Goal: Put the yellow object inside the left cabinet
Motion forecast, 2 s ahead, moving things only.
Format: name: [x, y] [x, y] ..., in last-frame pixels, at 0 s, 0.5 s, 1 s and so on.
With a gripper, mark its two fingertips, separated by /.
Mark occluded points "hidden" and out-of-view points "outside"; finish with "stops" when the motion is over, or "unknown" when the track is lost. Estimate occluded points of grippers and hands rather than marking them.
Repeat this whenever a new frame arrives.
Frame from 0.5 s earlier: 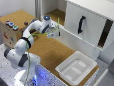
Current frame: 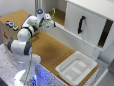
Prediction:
gripper: [46, 22]/[43, 23] [48, 15]/[45, 15] [53, 15]/[51, 15] [55, 17]/[53, 16] [56, 15]/[52, 14]

